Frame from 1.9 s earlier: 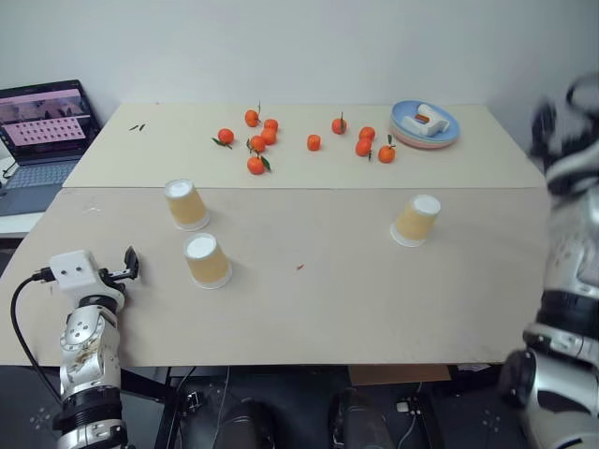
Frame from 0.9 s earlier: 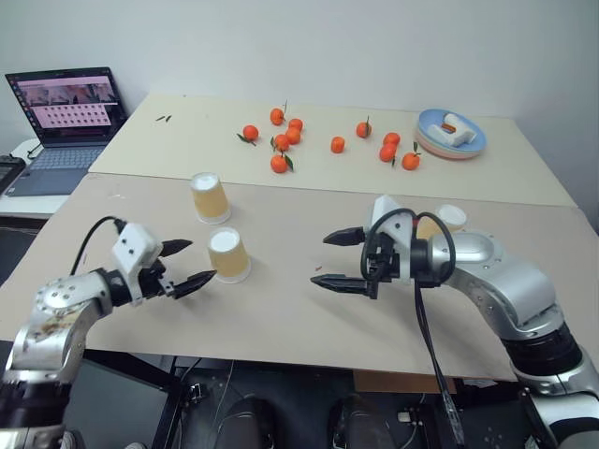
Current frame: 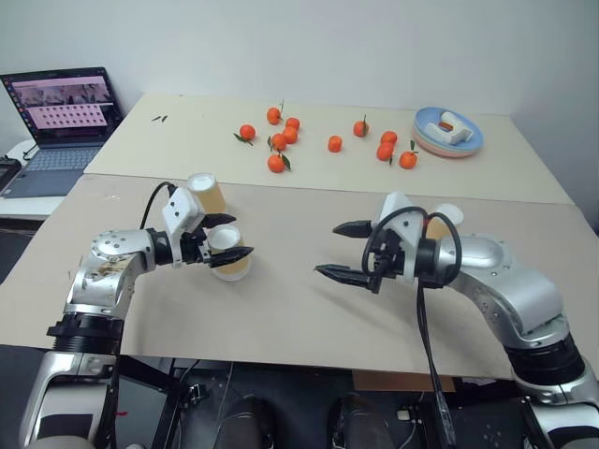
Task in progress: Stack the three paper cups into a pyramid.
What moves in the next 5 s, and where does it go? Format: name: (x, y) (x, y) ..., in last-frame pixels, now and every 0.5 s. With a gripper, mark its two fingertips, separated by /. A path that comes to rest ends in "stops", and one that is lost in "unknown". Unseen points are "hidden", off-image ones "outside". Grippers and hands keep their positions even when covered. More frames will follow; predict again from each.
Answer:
tan paper cup: (228, 253) (267, 246) (315, 237) (326, 245) (324, 249) (327, 251) stops
tan paper cup: (207, 198) (204, 199) (200, 200) hidden hidden (207, 198) (213, 197) (215, 196) (215, 196) (218, 199) (273, 244)
left gripper: (255, 248)/(237, 218) (293, 241)/(278, 213) (341, 233)/(330, 208) (348, 230)/(336, 200) (339, 213)/(324, 175) (257, 188)/(222, 175) (212, 202)/(172, 193) (221, 201)/(184, 187) (237, 194)/(200, 176) (235, 193)/(204, 179) (288, 247)/(268, 221)
right gripper: (314, 268)/(331, 230) (317, 260)/(336, 224) (321, 251)/(342, 217) (323, 247)/(344, 214) (326, 246)/(347, 212) (328, 250)/(348, 216) (362, 256)/(381, 224) (380, 258)/(401, 226) (381, 260)/(403, 229) stops

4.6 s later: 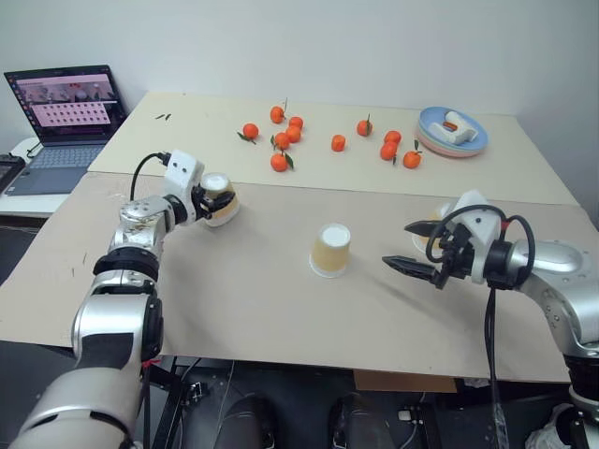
tan paper cup: (219, 199) (286, 255) (289, 251) (290, 248) (286, 246) (286, 247) (295, 243) (300, 240) stops
left gripper: (235, 193)/(205, 180) (301, 260)/(284, 231) (304, 258)/(288, 228) (304, 258)/(288, 225) (296, 263)/(280, 225) (287, 259)/(277, 223) (287, 260)/(269, 232) (285, 262)/(260, 239) (276, 269)/(253, 243) (267, 276)/(247, 246) (258, 268)/(241, 230)
right gripper: (381, 258)/(403, 227) (383, 258)/(406, 228) (390, 257)/(416, 227) (395, 256)/(422, 226) (395, 256)/(422, 225) (394, 254)/(420, 224) (396, 255)/(422, 225) (398, 254)/(425, 224) (405, 242)/(435, 217) (411, 230)/(444, 210) (417, 220)/(451, 203)

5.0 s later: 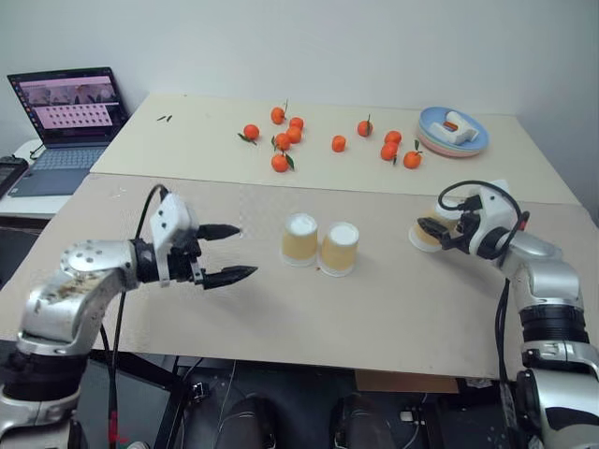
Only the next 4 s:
tan paper cup: (435, 225) (436, 225) (437, 225) (439, 223) (370, 160) (331, 207) (327, 208) stops
left gripper: (258, 268)/(241, 230) (262, 260)/(247, 220) (264, 263)/(249, 223) (264, 262)/(248, 222) (268, 267)/(253, 225) (267, 261)/(249, 220) (266, 264)/(249, 223) stops
right gripper: (417, 220)/(451, 203) (416, 219)/(452, 202) (420, 208)/(454, 195) (425, 205)/(453, 195) (347, 150)/(376, 119) (309, 203)/(328, 170) (305, 194)/(323, 162) (305, 181)/(321, 150) (305, 167)/(318, 138)

